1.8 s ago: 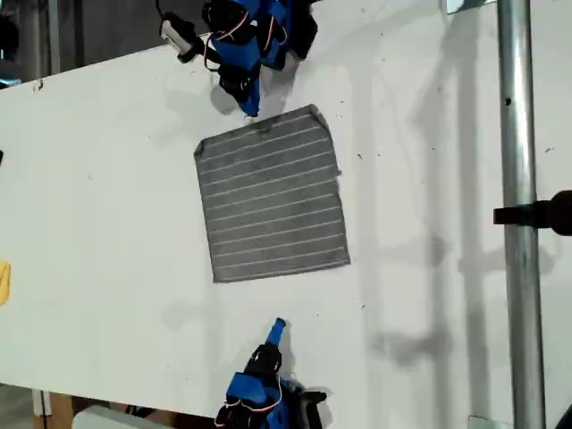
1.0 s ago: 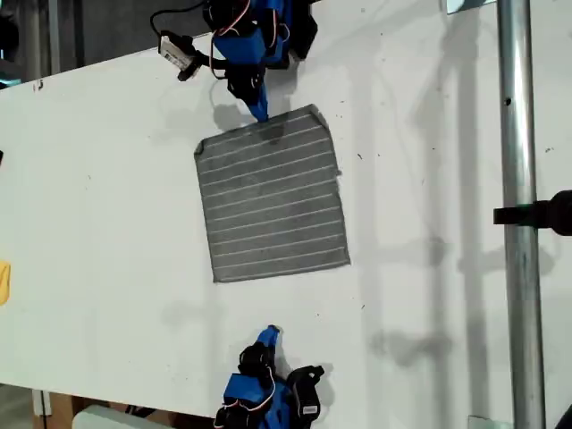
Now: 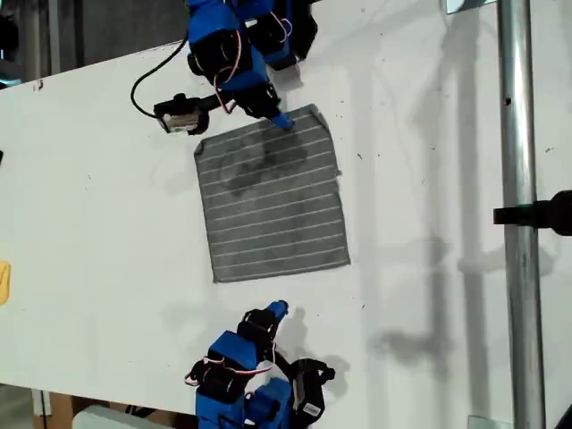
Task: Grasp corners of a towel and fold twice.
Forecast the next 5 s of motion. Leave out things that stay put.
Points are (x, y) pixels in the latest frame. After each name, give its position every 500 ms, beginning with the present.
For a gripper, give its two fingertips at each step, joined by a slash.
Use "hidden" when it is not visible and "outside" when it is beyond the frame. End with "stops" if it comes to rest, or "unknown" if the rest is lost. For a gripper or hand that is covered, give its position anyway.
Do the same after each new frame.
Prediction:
gray striped towel: (272, 198) (272, 198) (272, 198) (272, 198) (273, 198) (272, 200) (275, 205) (286, 215) (265, 215) (232, 216) (233, 216)
robot's left gripper: (284, 300)/(283, 301) (288, 301)/(287, 303) (292, 300)/(292, 303) (299, 294)/(294, 306) (318, 266)/(304, 286) (328, 263)/(318, 282) (328, 262)/(328, 263) (327, 281)/(327, 281) (286, 274)/(286, 275) (220, 278)/(219, 279) (237, 274)/(237, 275)
robot's right gripper: (273, 93)/(280, 111) (296, 91)/(300, 116) (306, 105)/(310, 122) (312, 115)/(312, 116) (312, 116)/(312, 116) (312, 116)/(312, 117) (315, 121)/(315, 122) (324, 139)/(324, 140) (270, 157)/(270, 157) (191, 153)/(191, 154) (223, 147)/(223, 148)

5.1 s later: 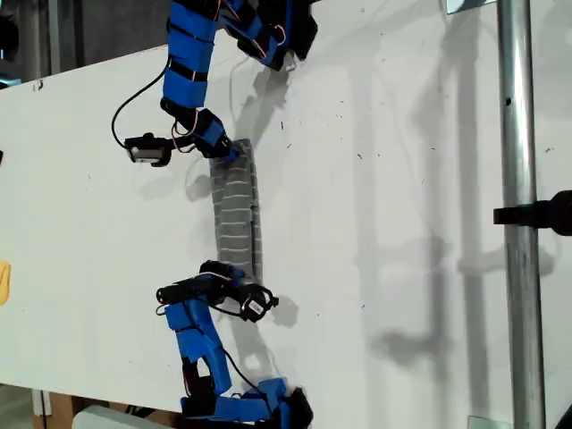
gray striped towel: (236, 215) (235, 213) (234, 210) (233, 207) (233, 207) (233, 207) (235, 205) (241, 199) (251, 193) (256, 190) (256, 190)
robot's left gripper: (242, 275)/(242, 276) (249, 282)/(244, 295) (237, 295)/(231, 316) (257, 324)/(257, 330) (276, 321)/(276, 324) (280, 318)/(279, 321) (279, 318)/(278, 322) (279, 318)/(278, 323) (280, 323)/(280, 329) (280, 325)/(281, 333) (283, 326)/(279, 331)
robot's right gripper: (229, 148)/(229, 148) (235, 147)/(237, 158) (224, 118)/(226, 141) (245, 87)/(235, 116) (251, 83)/(235, 117) (244, 110)/(233, 143) (240, 138)/(237, 162) (247, 114)/(247, 115) (250, 176)/(251, 179) (213, 160)/(209, 168) (273, 122)/(273, 123)

